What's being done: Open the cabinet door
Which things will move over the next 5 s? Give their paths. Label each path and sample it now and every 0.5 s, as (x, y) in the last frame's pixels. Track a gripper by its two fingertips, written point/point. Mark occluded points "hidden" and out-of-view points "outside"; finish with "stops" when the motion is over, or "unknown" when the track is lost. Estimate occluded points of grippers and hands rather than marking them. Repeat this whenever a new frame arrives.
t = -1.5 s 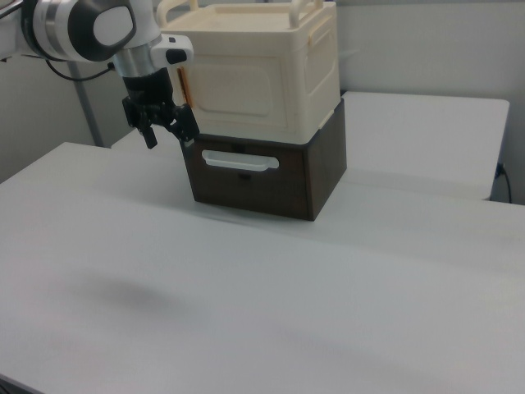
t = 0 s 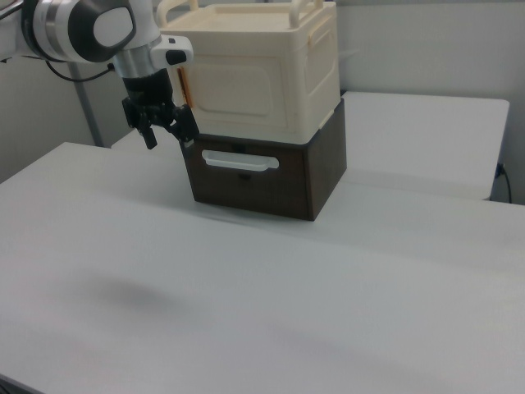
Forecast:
gripper: (188, 156)/(155, 148) (189, 156)/(156, 148) (189, 150)/(153, 145) (178, 107)/(148, 106) (179, 75)/(153, 75) (182, 72)/(165, 70) (182, 70)/(167, 68) (185, 72)/(170, 70) (184, 72)/(178, 71) stops

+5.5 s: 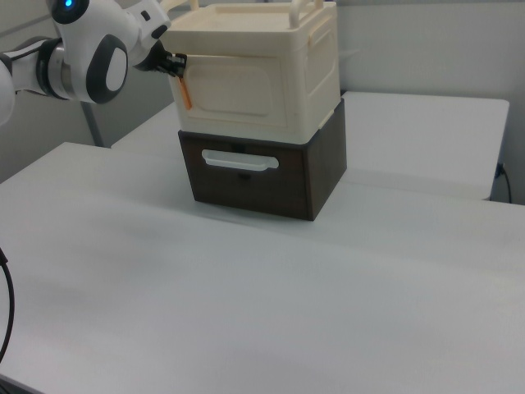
cream cabinet door with orange handle: (233, 90) (235, 91) (237, 92) (237, 93) (238, 97) (242, 104) (247, 112) (252, 118) (260, 121) stops
gripper: (182, 74)/(177, 73) (183, 75)/(178, 75) (184, 79)/(179, 79) (183, 83)/(178, 83) (180, 88)/(174, 88) (204, 110)/(175, 110) (228, 127)/(189, 130) (275, 128)/(227, 132) (268, 126)/(219, 126) (203, 125)/(159, 118) (189, 137)/(149, 128)

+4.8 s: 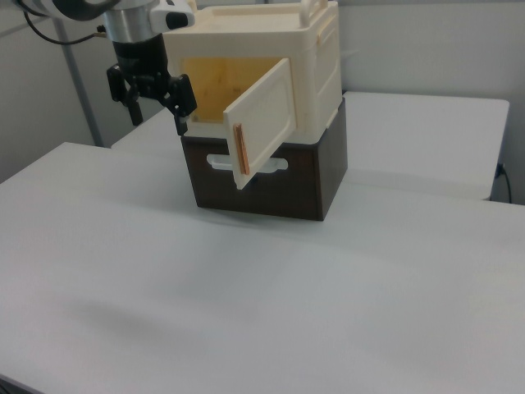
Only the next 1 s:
gripper: (182, 133)/(142, 124) (193, 142)/(153, 133) (196, 143)/(157, 137)

